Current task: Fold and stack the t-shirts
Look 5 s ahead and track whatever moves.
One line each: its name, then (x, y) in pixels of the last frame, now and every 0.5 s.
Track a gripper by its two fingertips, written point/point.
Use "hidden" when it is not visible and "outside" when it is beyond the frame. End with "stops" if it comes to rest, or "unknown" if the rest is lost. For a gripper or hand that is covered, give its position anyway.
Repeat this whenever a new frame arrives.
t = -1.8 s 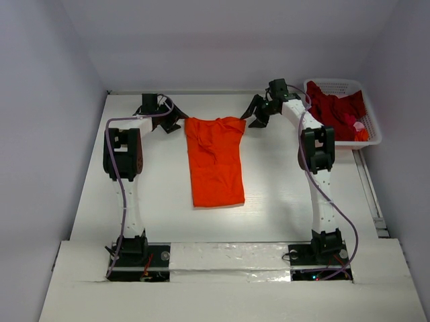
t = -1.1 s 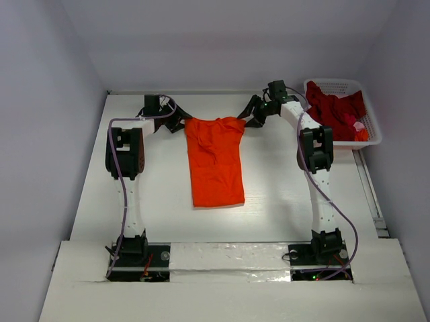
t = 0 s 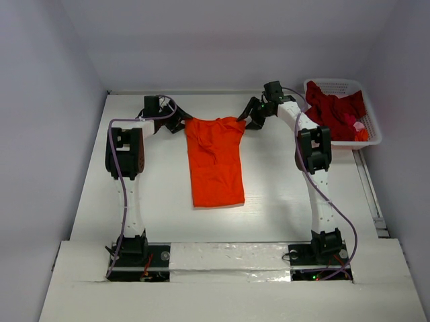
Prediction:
robot's left gripper: (187, 126)/(192, 118) (188, 126)/(191, 122) (190, 127)/(190, 125) (190, 126)/(191, 125) (190, 124)/(191, 123) (190, 114)/(191, 113) (190, 119)/(191, 118) (188, 120)/(189, 118) (188, 128)/(188, 127) (185, 128)/(186, 127) (185, 137)/(186, 136)
robot's right gripper: (237, 121)/(245, 128) (239, 124)/(242, 126) (241, 125)/(241, 125) (239, 125)/(239, 125) (238, 123)/(238, 123) (236, 114)/(236, 114) (236, 119)/(236, 119) (236, 118)/(236, 118) (236, 129)/(236, 129) (238, 133)/(238, 133) (241, 146)/(241, 146)

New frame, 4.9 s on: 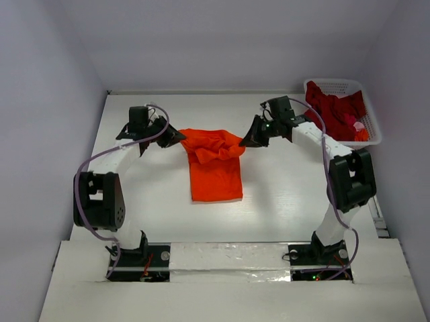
orange t-shirt: (214, 164) (215, 166) (215, 170) (217, 177) (218, 183) (220, 184) stops
robot's left gripper: (185, 138)/(186, 137) (185, 142)/(186, 141) (186, 146)/(187, 145) (189, 167)/(191, 166) (182, 190)/(185, 187) (175, 199)/(185, 192) (181, 180)/(189, 174) (185, 182)/(194, 176) (193, 187)/(195, 186) (189, 198)/(192, 197) (192, 192)/(194, 190)
robot's right gripper: (240, 145)/(240, 145) (242, 151)/(242, 151) (241, 156)/(241, 156) (245, 176)/(245, 176) (249, 188)/(249, 188) (249, 195)/(258, 197) (241, 180)/(252, 180) (235, 185)/(246, 186) (236, 190)/(236, 190) (240, 201)/(240, 201) (232, 186)/(232, 186)

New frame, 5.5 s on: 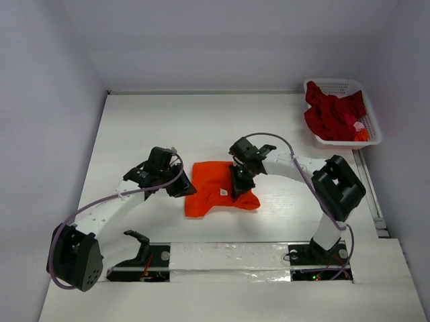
orange t-shirt: (219, 187) (219, 187) (219, 187) (220, 187) (221, 184) (217, 174) (215, 169) (213, 168) (213, 168) (213, 168) (217, 163)
robot's left gripper: (193, 192)/(196, 190) (200, 182)/(202, 181) (210, 169)/(211, 168) (219, 175)/(220, 175) (225, 176)/(226, 176) (219, 165)/(219, 165) (213, 158)/(214, 158) (209, 159)/(210, 158) (209, 162)/(210, 161) (207, 174)/(208, 173) (206, 177)/(207, 177)
robot's right gripper: (233, 197)/(233, 197) (240, 200)/(240, 200) (232, 185)/(232, 185) (233, 194)/(233, 194) (238, 201)/(238, 201) (239, 204)/(239, 204) (241, 204)/(241, 204) (228, 166)/(228, 166) (224, 158)/(224, 158) (227, 160)/(227, 160) (231, 149)/(231, 149)

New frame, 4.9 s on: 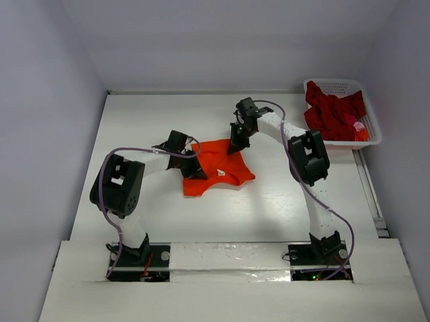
orange t-shirt: (216, 166) (222, 154) (218, 149) stops
robot's left gripper: (206, 177)/(207, 177) (212, 165)/(213, 164) (208, 158)/(209, 157) (204, 157)/(205, 156) (204, 144)/(205, 143) (182, 128)/(200, 118) (147, 125)/(169, 114) (135, 123)/(158, 112) (126, 138)/(150, 130) (131, 141)/(156, 135) (127, 139)/(152, 133)
robot's right gripper: (230, 153)/(230, 153) (232, 139)/(232, 139) (236, 137)/(236, 137) (237, 137)/(237, 137) (238, 142)/(238, 142) (238, 130)/(243, 131) (252, 120)/(273, 124) (286, 107)/(309, 115) (299, 107)/(321, 118) (314, 136)/(336, 146) (309, 127)/(332, 134)

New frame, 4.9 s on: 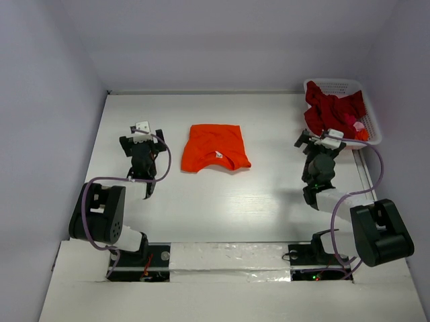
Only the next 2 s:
robot's left gripper: (131, 139)/(155, 134) (131, 159)/(156, 156) (131, 158)/(156, 155) (128, 156)/(152, 151) (128, 156)/(152, 151)

